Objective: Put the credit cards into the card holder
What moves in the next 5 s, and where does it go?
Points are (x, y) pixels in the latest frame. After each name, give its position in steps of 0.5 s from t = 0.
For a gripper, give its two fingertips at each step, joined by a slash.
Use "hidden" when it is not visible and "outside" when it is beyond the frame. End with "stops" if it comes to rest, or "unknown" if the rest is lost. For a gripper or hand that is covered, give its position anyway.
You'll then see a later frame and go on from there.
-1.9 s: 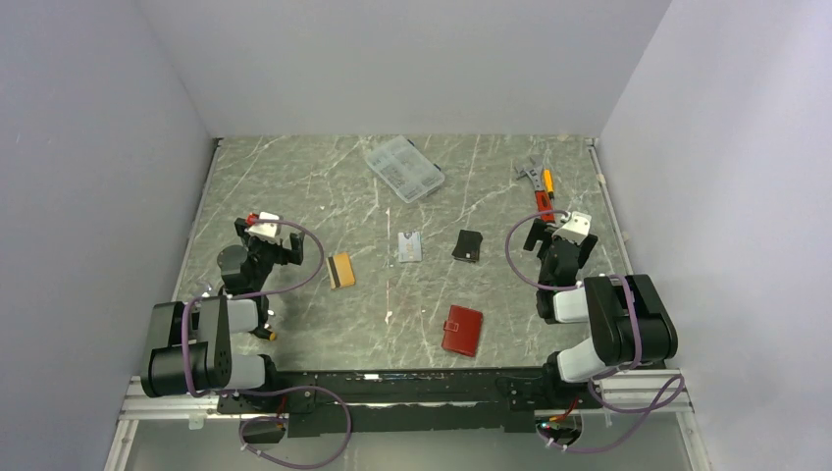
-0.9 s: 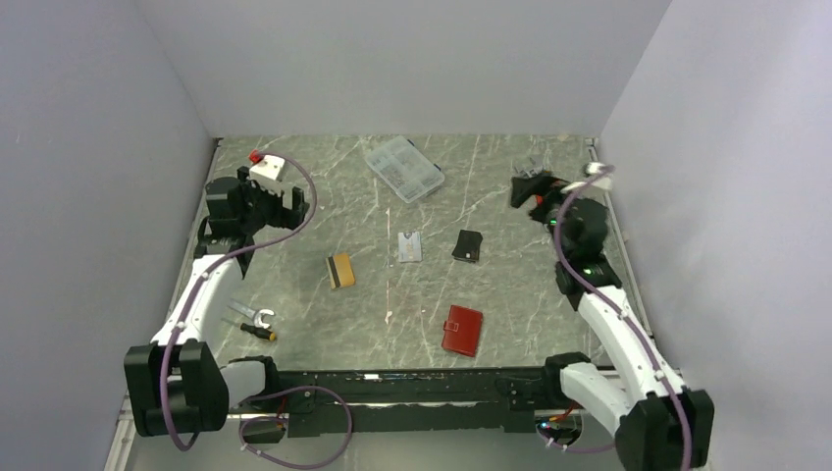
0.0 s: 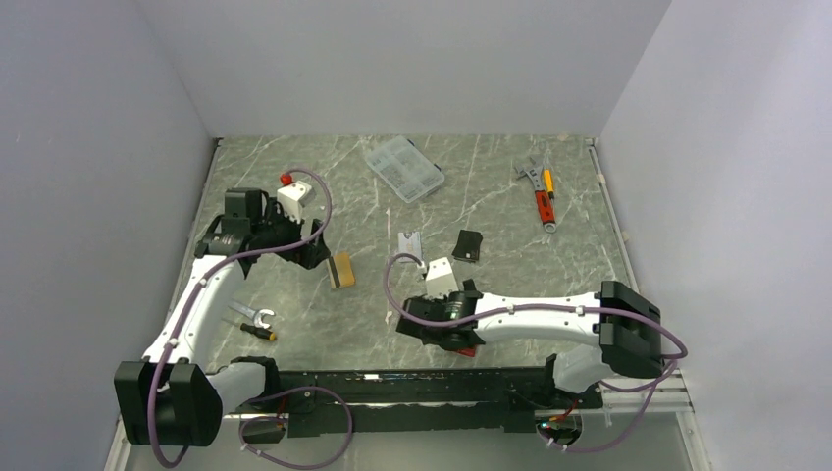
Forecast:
red card holder: (463, 331) hidden hidden (462, 327) (424, 275) (396, 244) (376, 224) (373, 223) (381, 229) (389, 225) (390, 243)
robot's left gripper: (302, 237)/(329, 253) (304, 240)/(332, 256) (306, 240)/(333, 256) (320, 243)/(343, 259) (354, 249)/(367, 266) (373, 252)/(374, 256) (372, 232)/(364, 241) (361, 226)/(358, 230) (359, 229)/(359, 229) (377, 229)/(377, 229) (380, 258)/(380, 258)
robot's right gripper: (434, 324)/(471, 313) (437, 342)/(471, 331) (448, 333)/(460, 330) (451, 321)/(452, 321) (424, 275)/(425, 275) (401, 244)/(401, 244) (389, 226)/(389, 225) (386, 226)/(386, 226) (393, 230)/(399, 224) (393, 234)/(407, 216) (395, 243)/(407, 227)

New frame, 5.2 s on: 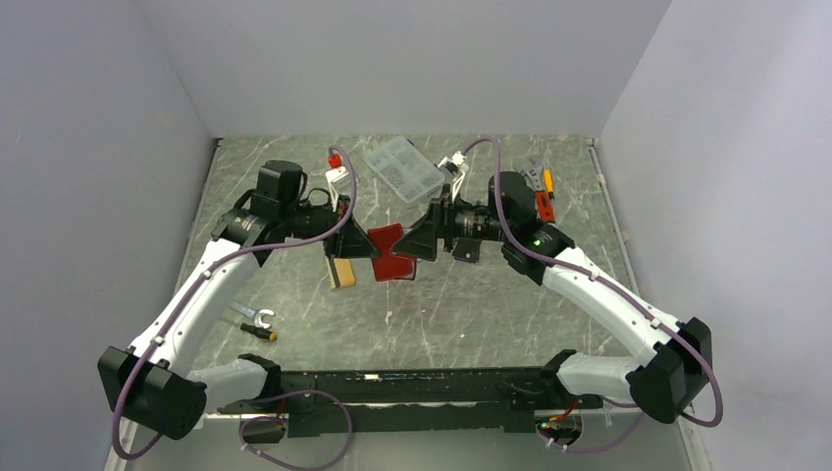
red card holder: (391, 252) (395, 255) (397, 254) (397, 258) (391, 263) (387, 256) (382, 246) stops
robot's left gripper: (379, 253)/(379, 253) (382, 254)/(382, 254) (385, 247)/(393, 263) (376, 254)/(381, 272) (381, 258)/(379, 267) (380, 255)/(380, 255) (376, 246)/(376, 246) stops
robot's right gripper: (393, 245)/(406, 231) (399, 240)/(408, 233) (395, 240)/(397, 239) (403, 247)/(403, 246) (389, 250)/(389, 248) (382, 242)/(390, 230) (381, 247)/(404, 229) (378, 252)/(391, 243) (379, 236)/(387, 231) (378, 244)/(388, 239) (384, 241)/(384, 241)

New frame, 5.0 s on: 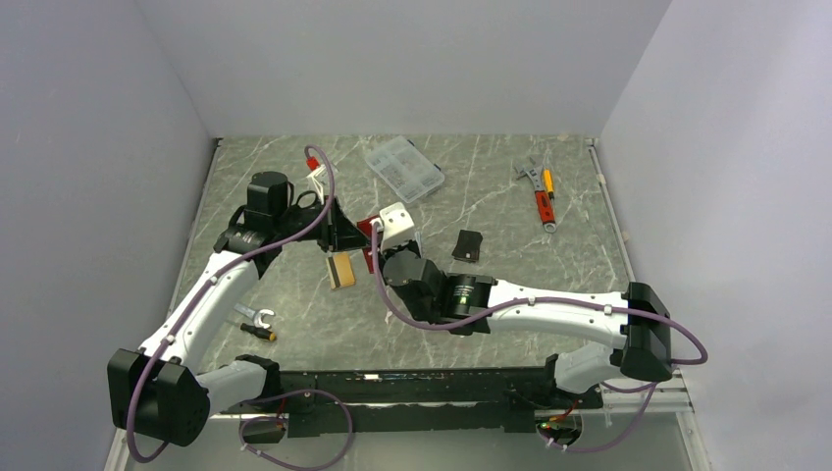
robot's right gripper: (385, 240)/(385, 240) (414, 234)/(414, 234) (391, 243)/(413, 234) (375, 246)/(391, 238) (380, 238)/(380, 238) (385, 233)/(386, 233) (398, 227)/(406, 224) (374, 246)/(400, 235) (380, 236)/(380, 236) (381, 232)/(381, 232) (401, 217)/(401, 217)

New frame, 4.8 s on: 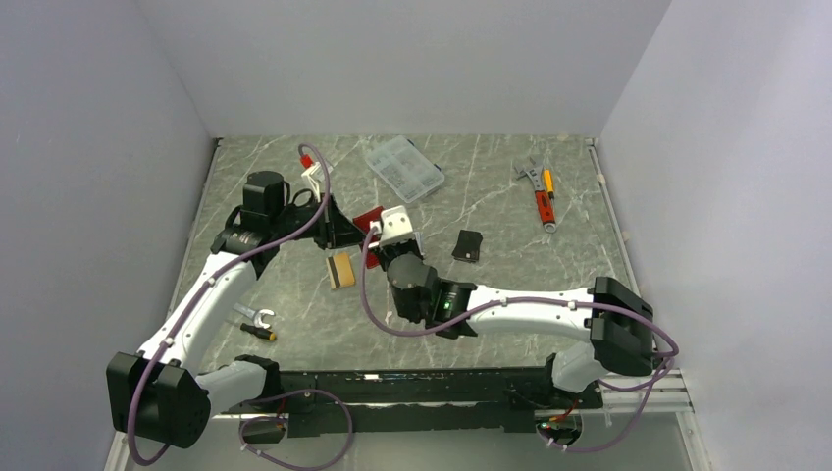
red card holder: (373, 237) (378, 243) (409, 292) (413, 305) stops
robot's left gripper: (370, 238)/(370, 238) (371, 244)/(371, 244) (404, 290)/(404, 290) (390, 301)/(404, 305) (361, 263)/(376, 275) (312, 240)/(331, 254) (309, 238)/(325, 257) (315, 242)/(328, 264) (323, 250)/(332, 274) (327, 249)/(334, 275) (329, 242)/(336, 267)
robot's right gripper: (391, 223)/(391, 223) (403, 223)/(425, 218) (457, 239)/(485, 238) (463, 243)/(488, 243) (437, 249)/(463, 245) (382, 237)/(402, 234) (366, 247)/(379, 248) (357, 252)/(370, 252) (355, 255)/(368, 256) (352, 259)/(364, 260) (347, 260)/(359, 261)

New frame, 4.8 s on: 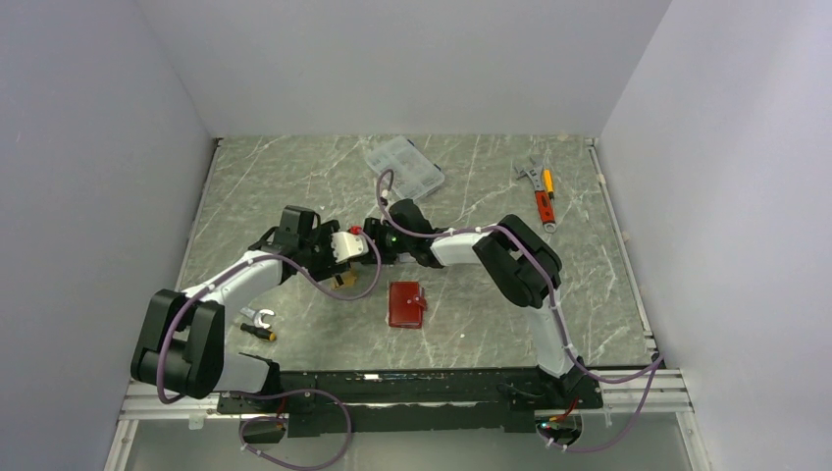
gold card with black stripe: (343, 271) (343, 271) (343, 271) (344, 271) (346, 271) (348, 269) (349, 270) (356, 269) (356, 266) (357, 247) (355, 235)
robot's left gripper: (329, 243)/(336, 268) (330, 248)/(335, 272) (339, 244)/(343, 268) (326, 231)/(333, 259) (328, 245)/(332, 270) (332, 248)/(335, 272) (332, 247)/(336, 270) (333, 245)/(337, 268) (327, 224)/(337, 246) (335, 243)/(347, 254) (339, 243)/(347, 248)
robot's right gripper: (348, 260)/(360, 262) (346, 259)/(357, 261) (346, 260)/(357, 262) (347, 260)/(357, 262) (347, 260)/(357, 262) (346, 261)/(356, 263) (354, 267)/(356, 268) (364, 271)/(364, 271) (364, 261)/(364, 261) (366, 241)/(366, 241) (366, 233)/(366, 234)

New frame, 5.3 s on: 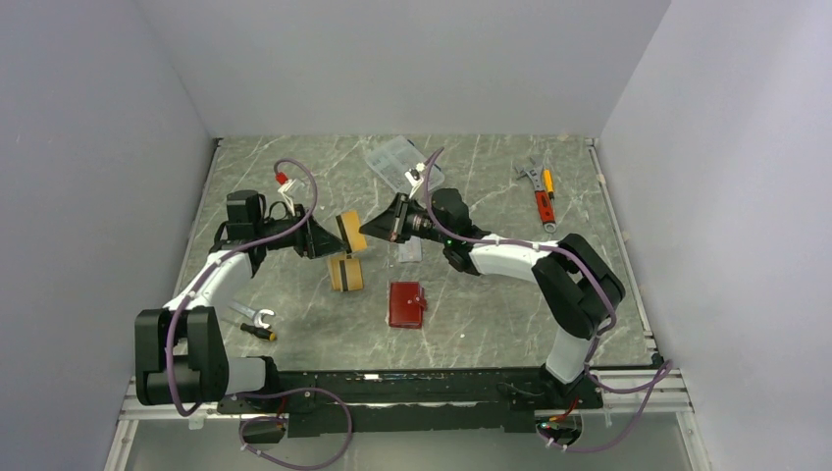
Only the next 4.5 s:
gold card with black stripe: (351, 232) (344, 234) (342, 238) (342, 241) (347, 240) (351, 239) (359, 242) (380, 264) (414, 306) (434, 306)
robot's left gripper: (340, 241)/(347, 245) (342, 239)/(343, 240) (344, 243)/(344, 243) (345, 241)/(345, 241) (350, 245)/(350, 245) (351, 248)/(350, 251) (340, 241)/(339, 244) (337, 237)/(337, 253) (357, 267)/(363, 294) (378, 292)/(380, 323)
robot's right gripper: (360, 229)/(360, 229) (351, 230)/(352, 230) (356, 225)/(361, 226) (353, 230)/(359, 230) (344, 234)/(345, 234) (350, 224)/(351, 224) (352, 231)/(352, 231) (381, 250)/(381, 250) (411, 296)/(411, 295) (431, 290)/(431, 290)

